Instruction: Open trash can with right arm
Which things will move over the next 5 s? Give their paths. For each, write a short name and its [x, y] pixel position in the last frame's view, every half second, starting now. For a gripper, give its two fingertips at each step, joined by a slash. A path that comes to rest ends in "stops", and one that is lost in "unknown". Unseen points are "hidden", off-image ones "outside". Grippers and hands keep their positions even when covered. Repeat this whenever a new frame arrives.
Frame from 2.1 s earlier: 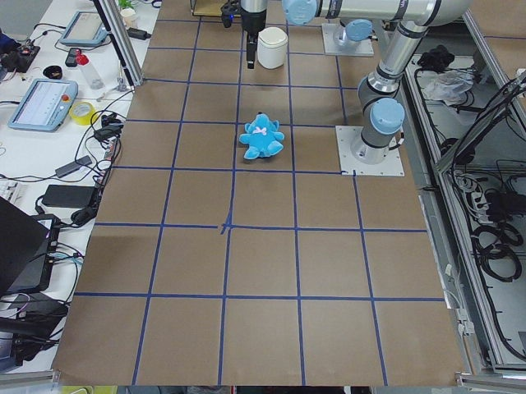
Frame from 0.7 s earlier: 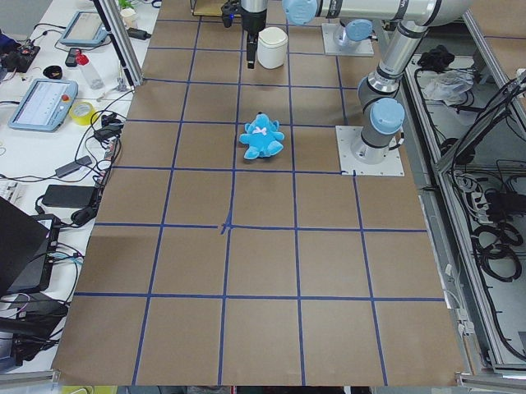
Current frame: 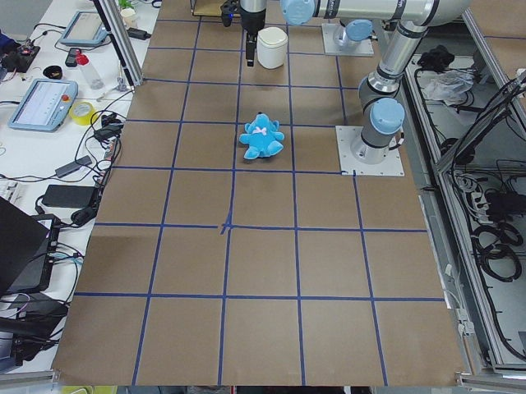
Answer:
robot's right gripper: outside outside outside outside outside outside [267, 6]/[267, 6] [271, 12]/[271, 12] [268, 17]/[268, 17] [263, 17]/[263, 17] [268, 24]/[268, 24]

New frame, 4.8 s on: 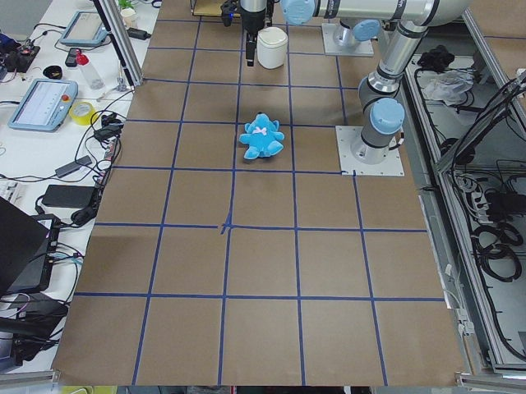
robot's right gripper: [266, 21]/[266, 21] [269, 26]/[269, 26] [269, 28]/[269, 28] [270, 29]/[270, 29] [269, 29]/[270, 29] [268, 26]/[268, 26] [267, 11]/[267, 11] [263, 1]/[263, 0] outside outside outside

